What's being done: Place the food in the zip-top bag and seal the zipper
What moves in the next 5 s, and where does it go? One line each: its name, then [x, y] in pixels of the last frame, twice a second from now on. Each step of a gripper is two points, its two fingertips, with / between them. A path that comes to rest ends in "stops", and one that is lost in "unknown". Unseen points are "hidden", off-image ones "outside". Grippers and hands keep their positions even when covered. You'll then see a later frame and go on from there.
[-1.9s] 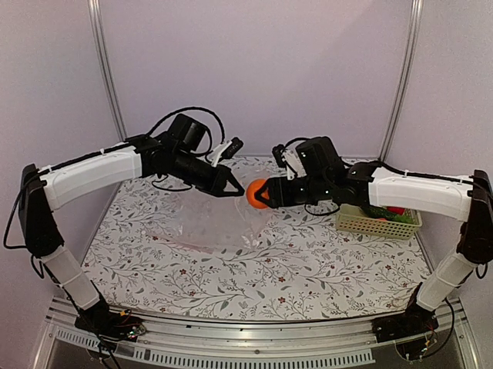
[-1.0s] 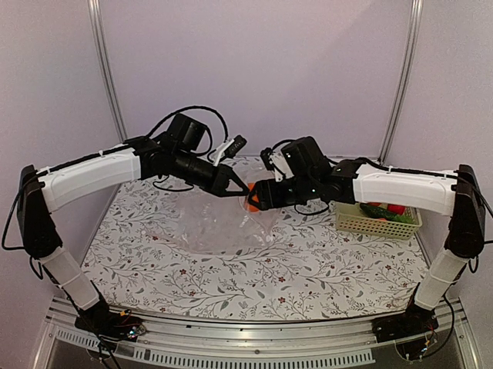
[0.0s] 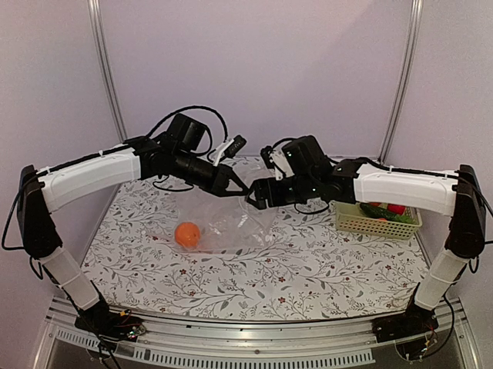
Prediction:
orange bell pepper: [371, 198] [371, 198] [371, 198] [371, 198] [371, 198] [371, 198] [371, 198] [372, 198] [378, 187] [357, 172] [311, 169]
robot's right gripper: [244, 199]/[266, 196] [255, 189]/[277, 186] [313, 172]/[338, 173] [347, 184]/[372, 187] [358, 194]/[384, 196] [360, 196]/[385, 198] [362, 198]/[385, 199] [363, 198]/[383, 200] [371, 188]/[391, 190] [352, 173]/[373, 175] [308, 176]/[324, 175]

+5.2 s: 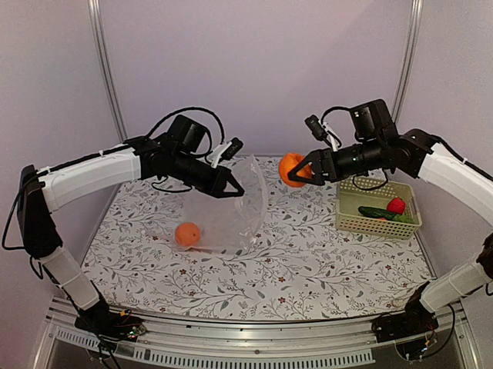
orange bell pepper: [294, 170] [264, 187] [264, 185] [262, 185] [258, 189] [238, 222] [212, 241] [207, 240] stops
robot's right gripper: [290, 177]/[303, 175] [258, 195]/[268, 193] [257, 191]/[274, 189] [254, 195]/[272, 193] [246, 191]/[268, 189] [246, 192]/[269, 189] [246, 191]/[269, 189] [263, 182]/[286, 177] [309, 171]/[337, 166] [357, 177]/[385, 180] [381, 191]/[405, 198]

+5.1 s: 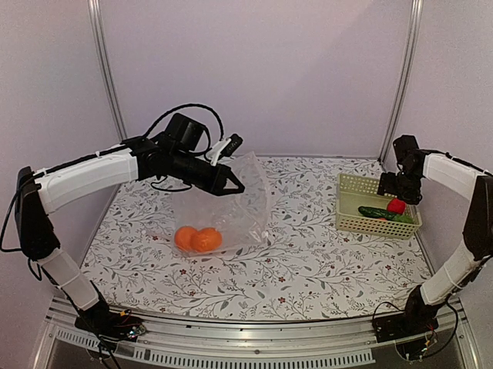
red apple: [396, 206] [396, 206] [396, 206] [394, 206] [396, 202] [399, 192] [386, 177] [333, 171] [284, 182] [263, 192] [257, 195]
robot's right gripper: [382, 193]/[406, 200] [388, 202]/[409, 209] [387, 201]/[407, 207] [388, 203]/[403, 208] [388, 202]/[403, 207] [393, 191]/[408, 196] [390, 170]/[404, 177] [328, 168]/[338, 169] [278, 186]/[288, 184] [252, 199]/[264, 196] [249, 198]/[264, 194]

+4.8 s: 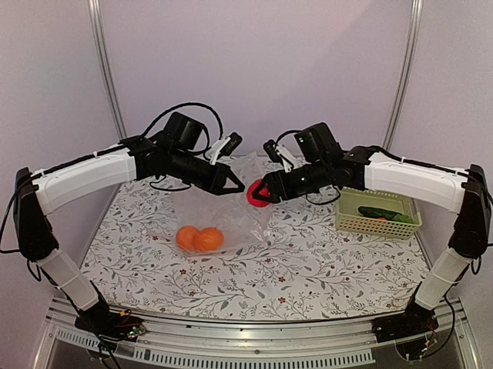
red apple: [261, 193] [253, 198] [227, 226] stops
carrot with green leaves: [387, 221] [387, 221] [387, 221] [387, 221] [387, 221] [387, 221] [387, 221] [387, 221] [385, 220] [383, 218] [383, 208]
dark green cucumber: [379, 214] [379, 214] [379, 214] [379, 214] [379, 214] [379, 214] [379, 214] [379, 214] [378, 211] [378, 205] [375, 201]
robot's right gripper: [253, 196]/[267, 193] [242, 201]/[258, 197] [240, 204]/[260, 198] [240, 204]/[259, 198] [273, 175]/[293, 168] [346, 176]/[369, 179] [383, 193]/[404, 201] [394, 207]/[414, 216] [395, 216]/[406, 222] [399, 215]/[399, 215] [403, 193]/[403, 193]

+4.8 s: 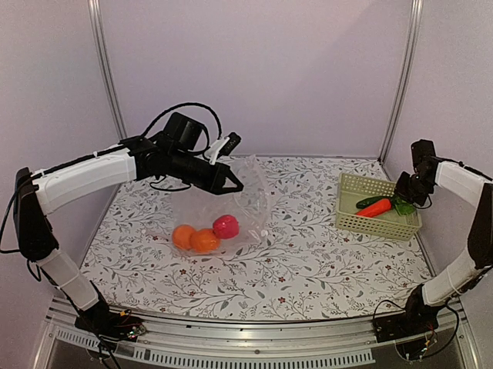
carrot with green leaves: [384, 208] [380, 209] [377, 210] [377, 213] [377, 213] [375, 210] [374, 207] [374, 207] [374, 207] [378, 210] [385, 195]
robot's right gripper: [403, 197]/[403, 197] [403, 181]/[403, 181] [399, 207]/[401, 208] [379, 198]/[395, 202] [367, 211]/[388, 210] [363, 217]/[380, 214] [361, 205]/[381, 208] [372, 189]/[389, 203] [379, 198]/[392, 212] [379, 202]/[388, 212] [390, 186]/[397, 194]

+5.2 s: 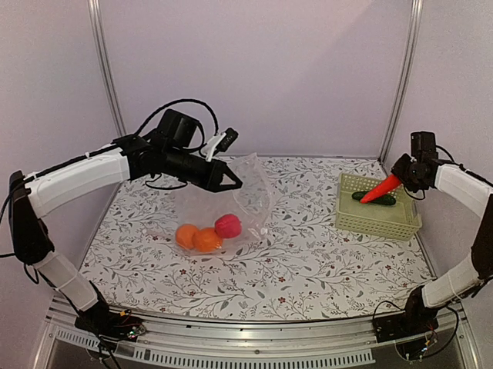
clear zip-top bag: [225, 208] [253, 193] [272, 186] [272, 188] [266, 192] [254, 202] [254, 210] [251, 215] [251, 211] [250, 205] [256, 191]
round orange: [187, 236] [231, 234] [268, 232] [272, 231] [262, 232] [235, 238] [235, 240] [232, 239] [230, 238] [229, 238] [246, 228]
orange bell pepper: [208, 240] [243, 234] [272, 229] [276, 229] [269, 231] [248, 238] [249, 245] [242, 247] [244, 246] [247, 246] [258, 235]
red apple: [228, 226] [256, 217] [275, 209] [271, 208] [258, 209] [233, 217] [239, 222] [244, 224] [240, 222] [236, 220] [248, 209]
carrot with green leaves: [389, 184] [368, 157] [345, 130] [306, 119] [271, 132] [265, 167] [260, 197] [254, 209] [253, 206] [253, 203] [262, 199]
robot's left gripper: [240, 185]/[240, 185] [248, 174]/[248, 174] [259, 166]/[259, 166] [257, 168]/[257, 168] [255, 166]/[255, 166] [250, 161]/[250, 161] [248, 169]/[248, 169] [246, 170]/[246, 170] [243, 169]/[243, 169] stops
robot's right gripper: [397, 169]/[405, 178] [375, 134]/[384, 140] [344, 110]/[354, 113] [293, 91]/[306, 91] [254, 118]/[267, 112] [251, 154]/[264, 147] [244, 185]/[256, 180] [241, 201]/[260, 191] [260, 163]/[282, 155] [273, 165]/[292, 161] [268, 171]/[268, 171]

